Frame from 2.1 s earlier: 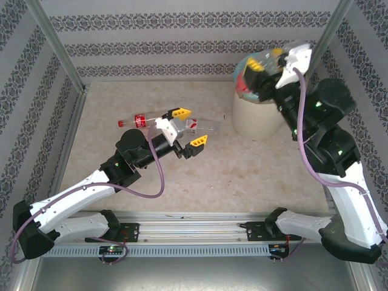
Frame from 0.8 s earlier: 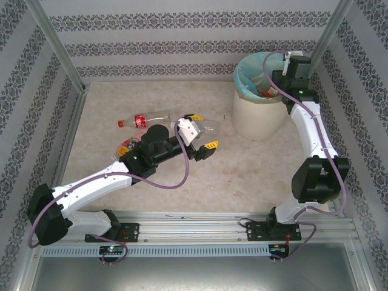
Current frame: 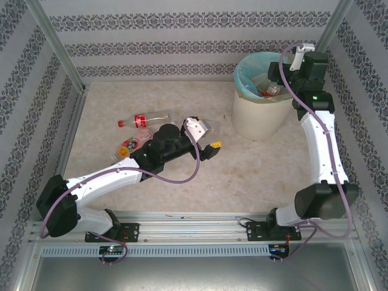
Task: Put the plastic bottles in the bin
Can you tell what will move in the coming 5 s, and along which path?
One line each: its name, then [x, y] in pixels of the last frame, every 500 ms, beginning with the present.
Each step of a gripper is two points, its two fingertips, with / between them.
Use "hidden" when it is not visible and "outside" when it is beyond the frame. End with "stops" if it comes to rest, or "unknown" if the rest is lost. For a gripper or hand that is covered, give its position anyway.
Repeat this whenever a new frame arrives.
pink bottle: [133, 144] [133, 144] [133, 144] [133, 144] [133, 144] [133, 144] [133, 144] [133, 144] [137, 148] [147, 150] [171, 121]
robot's left gripper: [206, 123]/[220, 142] [206, 123]/[220, 142] [205, 123]/[220, 142] [204, 122]/[219, 141] [198, 115]/[215, 133] [175, 102]/[196, 113] [122, 118]/[143, 120] [120, 140]/[139, 141] [128, 148]/[144, 150] [141, 156]/[153, 159] [163, 127]/[174, 133]
robot's right gripper: [275, 66]/[295, 68] [272, 74]/[285, 75] [280, 72]/[292, 74] [280, 68]/[292, 70] [276, 78]/[286, 80] [270, 81]/[281, 85] [255, 81]/[268, 83] [236, 107]/[250, 107] [234, 106]/[248, 106] [236, 110]/[251, 109] [222, 119]/[236, 113]

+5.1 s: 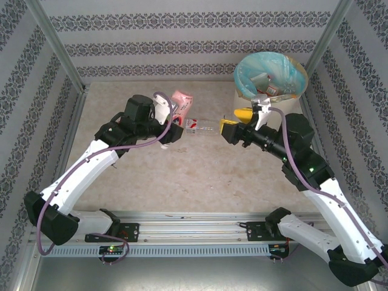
pink bottle: [177, 113] [193, 113] [190, 128] [198, 123] [206, 118] [261, 60] [260, 65] [264, 80] [269, 90] stops
robot's left gripper: [171, 121]/[181, 129] [191, 118]/[198, 130] [192, 132]/[195, 147] [197, 145]/[198, 161] [187, 133]/[196, 162] [180, 122]/[195, 148] [182, 123]/[196, 148] [182, 123]/[197, 148] [183, 123]/[197, 149] stops
robot's right gripper: [221, 121]/[234, 112] [218, 129]/[230, 115] [207, 147]/[216, 124] [184, 152]/[190, 131] [194, 131]/[201, 117] [259, 52]/[272, 48] [252, 66]/[264, 61] [252, 63]/[275, 56] [260, 55]/[275, 53] [260, 62]/[275, 61] [283, 73]/[297, 74]

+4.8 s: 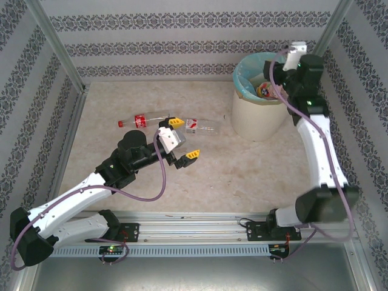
pink bottle: [271, 90] [268, 89] [265, 87] [263, 86] stops
cola bottle with red cap: [146, 119] hidden hidden hidden hidden hidden [149, 129] [151, 123] [160, 106] [169, 114] [171, 116]
robot's left gripper: [185, 124]/[199, 149] [186, 124]/[199, 149] [183, 122]/[198, 146] [151, 95]/[173, 103] [135, 105]/[154, 111] [137, 116]/[154, 120] [138, 135]/[155, 137] [139, 132]/[150, 134] [152, 110]/[165, 118] [166, 119]/[175, 131] [166, 122]/[174, 134]
robot's right gripper: [270, 62]/[286, 61] [274, 82]/[284, 83] [271, 82]/[287, 84] [246, 101]/[263, 99] [224, 122]/[239, 117] [223, 124]/[238, 118] [225, 124]/[239, 118] [230, 127]/[244, 121] [221, 122]/[233, 117] [180, 121]/[193, 108] [165, 118]/[179, 104]

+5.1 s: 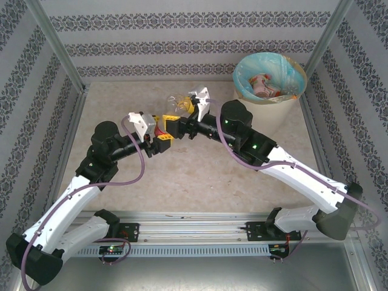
cola bottle with red cap: [171, 116] [188, 100] [206, 85] [232, 83] [261, 85] [271, 86] [273, 87] [276, 87] [280, 87] stops
robot's left gripper: [167, 122]/[174, 134] [167, 121]/[175, 133] [155, 115]/[173, 134] [150, 113]/[170, 132] [151, 113]/[170, 132] [152, 114]/[171, 132] [154, 115]/[173, 133] stops
robot's right gripper: [164, 116]/[178, 103] [164, 112]/[174, 103] [191, 86]/[203, 80] [250, 41]/[267, 37] [256, 67]/[270, 63] [253, 69]/[274, 61] [251, 52]/[275, 47] [257, 57]/[269, 55] [270, 66]/[282, 66] [275, 68]/[286, 70] [278, 67]/[289, 69]

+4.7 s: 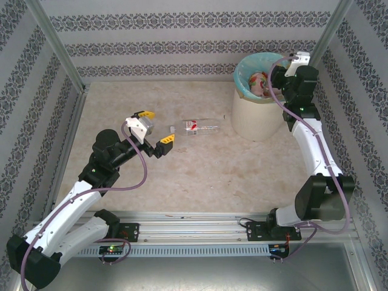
clear water bottle with white cap: [197, 127] [197, 127] [197, 127] [197, 127] [197, 127] [197, 127] [200, 130] [200, 126] [194, 109] [193, 104] [194, 113]
robot's left gripper: [155, 115]/[174, 134] [156, 116]/[174, 135] [157, 116]/[175, 135] [160, 108]/[179, 124] [176, 113]/[192, 124] [181, 120]/[195, 131] [184, 134]/[194, 143] [186, 133]/[193, 140] [173, 117]/[181, 124] [172, 115]/[179, 123] [179, 125]/[185, 135]
robot's right gripper: [276, 68]/[286, 70] [277, 72]/[288, 74] [274, 80]/[289, 83] [277, 87]/[295, 91] [269, 121]/[284, 124] [267, 127]/[282, 129] [265, 128]/[278, 131] [264, 128]/[277, 131] [263, 127]/[275, 130] [249, 118]/[259, 118] [204, 120]/[216, 113]

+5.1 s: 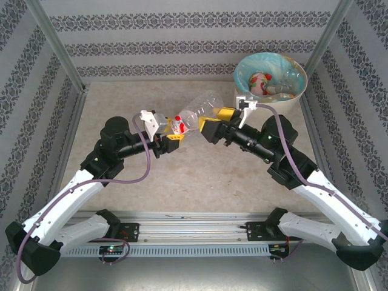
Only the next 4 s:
clear water bottle with white cap: [195, 115] [196, 113] [206, 105] [246, 72] [259, 73] [270, 75] [270, 78] [269, 81] [269, 84]
robot's left gripper: [178, 125]/[184, 135] [177, 123]/[183, 134] [172, 121]/[184, 141] [156, 114]/[175, 135] [155, 113]/[175, 133] [157, 114]/[176, 134] [157, 114]/[177, 134] [140, 109]/[165, 118] [103, 137]/[127, 136]
robot's right gripper: [200, 118]/[213, 111] [194, 104]/[208, 98] [200, 105]/[211, 99] [248, 54]/[265, 48] [265, 49]/[280, 44] [255, 60]/[280, 51] [254, 69]/[266, 67] [269, 61]/[293, 59] [260, 148]/[281, 149]

